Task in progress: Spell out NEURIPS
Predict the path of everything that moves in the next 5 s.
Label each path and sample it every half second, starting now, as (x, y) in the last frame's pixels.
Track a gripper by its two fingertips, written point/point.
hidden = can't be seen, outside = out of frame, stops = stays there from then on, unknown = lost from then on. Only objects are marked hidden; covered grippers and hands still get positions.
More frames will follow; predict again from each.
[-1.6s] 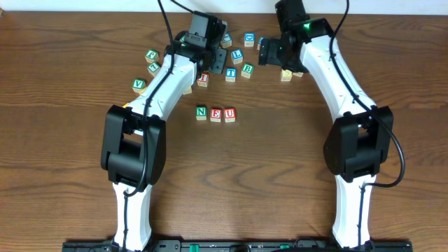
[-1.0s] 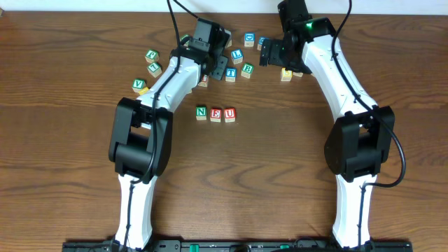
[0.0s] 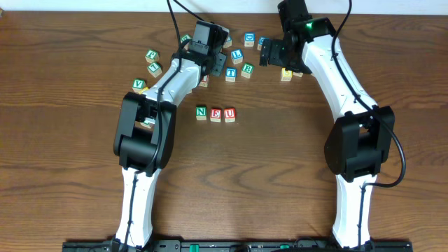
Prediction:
robot's left gripper: (212, 55)/(225, 60) (208, 54)/(222, 60) (208, 56)/(220, 62) (210, 58)/(218, 62) (205, 45)/(214, 48) (198, 61)/(208, 62) (217, 79)/(227, 81) (242, 93)/(252, 95) (251, 113)/(261, 115) (248, 114)/(257, 116) (243, 115)/(258, 117)
robot's right gripper: (265, 60)/(297, 66) (265, 60)/(297, 66) (265, 60)/(297, 66) (265, 60)/(297, 66) (265, 60)/(296, 66) (265, 60)/(296, 66) (274, 56)/(306, 62) (316, 40)/(348, 54) (315, 43)/(347, 57) stops

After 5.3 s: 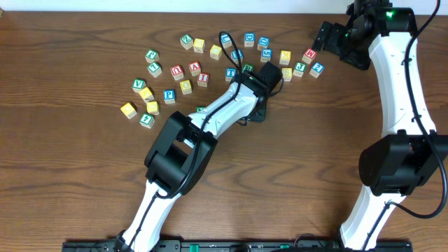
robot's left gripper: (243, 115)/(258, 118) (242, 116)/(256, 118) (243, 102)/(259, 104) (225, 80)/(242, 82) (167, 66)/(184, 64) (140, 64)/(157, 60) (127, 63)/(143, 58) (127, 63)/(143, 57) (113, 66)/(129, 59) (100, 70)/(116, 63) (100, 70)/(116, 64)
robot's right gripper: (315, 45)/(347, 59) (315, 45)/(347, 59) (315, 46)/(347, 60) (309, 48)/(342, 60) (271, 47)/(305, 53) (240, 52)/(269, 54) (246, 48)/(276, 50) (232, 47)/(261, 50) (197, 68)/(219, 68) (198, 73)/(216, 74) (201, 78)/(214, 78)

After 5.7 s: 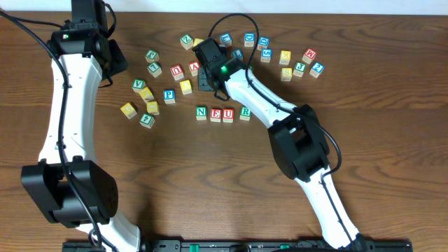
red I block: hidden hidden (275, 82) (274, 103) (269, 114) (262, 116) stops
robot's right gripper: (209, 80)/(215, 80) (223, 70)/(230, 70) (270, 79)/(277, 79) (270, 103)/(277, 104) (266, 115)/(273, 116) (257, 114)/(266, 115) (255, 113)/(267, 114) (254, 102)/(269, 104) (224, 71)/(244, 71) (195, 78)/(216, 75) (195, 77)/(217, 74)

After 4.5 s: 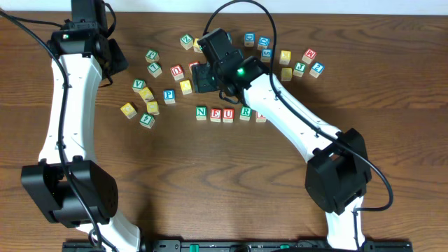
blue P block: (169, 97) (169, 97) (169, 97) hidden hidden hidden hidden hidden hidden hidden (274, 97)
robot's left gripper: (100, 70)/(116, 63) (100, 70)/(116, 63) (91, 67)/(107, 59) (70, 72)/(85, 63) (70, 73)/(85, 64) (70, 74)/(86, 65) (71, 75)/(86, 66) (73, 77)/(88, 68) stops
robot's right gripper: (195, 78)/(216, 75) (195, 77)/(217, 74) (172, 63)/(194, 60) (159, 93)/(178, 88) (160, 96)/(178, 91) (166, 97)/(178, 94) (170, 96)/(179, 93) (173, 95)/(179, 93) (184, 71)/(193, 69) (253, 76)/(260, 76) (274, 99)/(281, 99)

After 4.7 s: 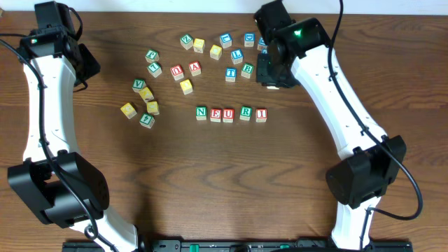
blue P block: (273, 82) (275, 107) (276, 111) hidden hidden (277, 112) stops
robot's left gripper: (73, 78)/(89, 70) (73, 79)/(89, 70) (73, 79)/(89, 70) (73, 79)/(89, 70) (73, 79)/(89, 70) (78, 73)/(94, 66) (120, 61)/(136, 57) (131, 61)/(148, 56) stops
robot's right gripper: (268, 80)/(277, 81) (272, 106)/(279, 106) (273, 110)/(282, 110) (273, 114)/(284, 114) (272, 105)/(291, 105) (271, 62)/(296, 64) (275, 56)/(298, 59) (277, 64)/(298, 67) (276, 67)/(295, 70) (278, 70)/(292, 71) (280, 69)/(291, 69)

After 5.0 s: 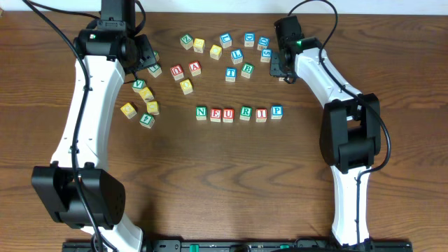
yellow S block: (285, 74) (285, 75) (285, 81) (290, 102) (290, 107) stops
robot's left gripper: (131, 61)/(148, 56) (131, 61)/(148, 56) (131, 61)/(148, 56) (131, 61)/(148, 56) (131, 61)/(148, 56) (131, 61)/(148, 56) (131, 61)/(148, 56) (131, 61)/(148, 56) (132, 61)/(147, 56) (149, 60)/(150, 60) (165, 63)/(166, 63)
robot's right gripper: (280, 69)/(291, 69) (283, 73)/(290, 72) (284, 79)/(289, 79) (288, 102)/(294, 102) (288, 106)/(294, 106) (288, 110)/(297, 109) (292, 94)/(306, 94) (310, 80)/(325, 81) (319, 91)/(331, 93) (313, 97)/(321, 99) (302, 90)/(305, 91)

